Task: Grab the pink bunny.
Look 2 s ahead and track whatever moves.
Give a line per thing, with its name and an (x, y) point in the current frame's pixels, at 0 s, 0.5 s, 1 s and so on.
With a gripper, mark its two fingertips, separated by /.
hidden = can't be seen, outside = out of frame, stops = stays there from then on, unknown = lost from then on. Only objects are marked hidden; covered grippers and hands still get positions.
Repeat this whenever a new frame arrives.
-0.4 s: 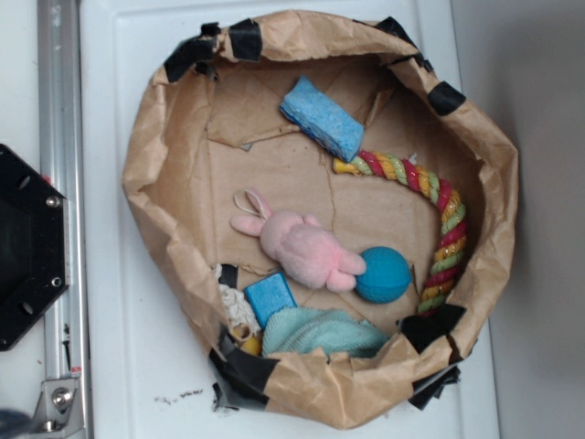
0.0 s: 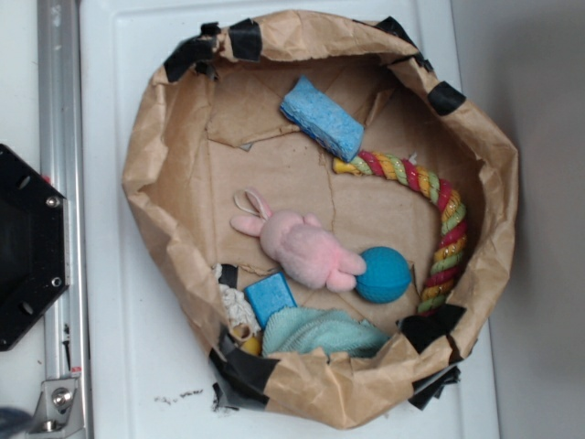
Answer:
pink plush bunny: (302, 248) (302, 248) (302, 248) (298, 240) (294, 232)
black robot gripper: outside outside (334, 218)/(266, 213) (322, 239)/(267, 235) (313, 232)/(267, 229)

